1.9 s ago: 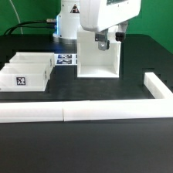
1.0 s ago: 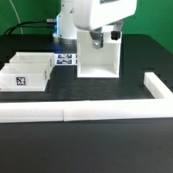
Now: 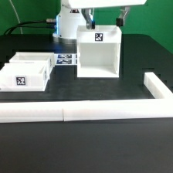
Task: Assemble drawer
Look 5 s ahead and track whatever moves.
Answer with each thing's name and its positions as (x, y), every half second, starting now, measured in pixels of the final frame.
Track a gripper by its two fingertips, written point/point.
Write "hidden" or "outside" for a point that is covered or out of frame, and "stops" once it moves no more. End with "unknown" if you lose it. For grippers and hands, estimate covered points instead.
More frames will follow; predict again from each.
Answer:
white drawer housing: (99, 51) (99, 51) (99, 51) (98, 51) (98, 51) (98, 51) (98, 52) (101, 63) (107, 72) (107, 72) (119, 66)
gripper: (94, 28)/(118, 26) (101, 27)/(126, 25) (102, 28)/(128, 26) (106, 34)/(130, 33) (114, 34)/(122, 34) (117, 34)/(119, 34) (118, 35)/(119, 35) (121, 44)/(123, 44) (131, 53)/(133, 53) (133, 52)/(135, 51) (144, 49)/(145, 49)

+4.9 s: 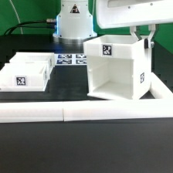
white drawer housing: (119, 66) (122, 66) (125, 65) (127, 65) (129, 68) (136, 74) (137, 74) stops
gripper: (144, 48)/(145, 48) (144, 50)/(145, 50) (143, 51)/(144, 51) (143, 50)/(144, 51) (143, 55)/(144, 55) (152, 61)/(153, 62) (153, 62)/(156, 63) (148, 59)/(163, 64) (142, 48)/(164, 51) (135, 37)/(162, 37) (111, 39)/(146, 37)

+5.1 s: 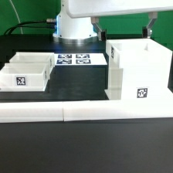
gripper: (107, 40)/(142, 37) (97, 41)/(130, 37) (56, 44)/(87, 41) (55, 46)/(86, 43) (36, 53)/(64, 51) (31, 63)/(58, 62) (28, 65)/(55, 64) (31, 74)/(58, 73) (30, 78)/(56, 78) (38, 78)/(49, 78) (44, 78)/(45, 78)

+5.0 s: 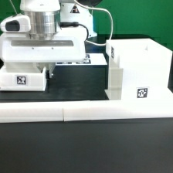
white drawer tray with knob: (24, 76) (32, 75) (40, 73) (48, 74) (52, 81) (57, 82) (68, 85) (70, 85) (69, 86) (61, 85) (52, 85)
gripper: (44, 78)/(45, 78) (48, 77)/(50, 77) (63, 74)/(64, 73) (64, 74)/(65, 74) (63, 76)/(64, 76) (62, 76)/(63, 76) (64, 79)/(64, 78) (63, 79)/(63, 79) (64, 81)/(64, 80) (61, 81)/(61, 80) (51, 81)/(52, 80)

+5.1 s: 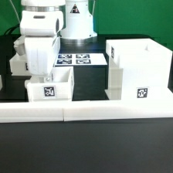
white drawer tray with knob: (51, 85) (63, 88) (70, 89) (77, 89) (83, 89) (85, 89) (87, 89) (91, 89) (98, 90) (97, 90) (96, 90)
gripper: (48, 81)/(48, 80) (55, 83)/(55, 83) (65, 86)/(65, 85) (75, 86)/(75, 85) (74, 85)/(74, 84) (76, 85)/(76, 84) (78, 85)/(78, 84) (81, 85)/(81, 84) (86, 86)/(86, 85) stops

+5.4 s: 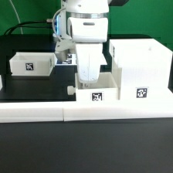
white drawer tray with knob: (96, 91) (96, 90) (98, 90) (98, 90) (101, 90) (105, 91) stops
gripper: (85, 87)/(85, 86) (85, 87)/(85, 86) (87, 87)/(87, 86) (89, 87)/(88, 86) (90, 86)/(90, 85) (93, 86)/(93, 86) (92, 87)/(92, 86) (95, 88)/(92, 78) (88, 69)/(85, 59) (70, 68)/(68, 58) (57, 77)/(56, 66)

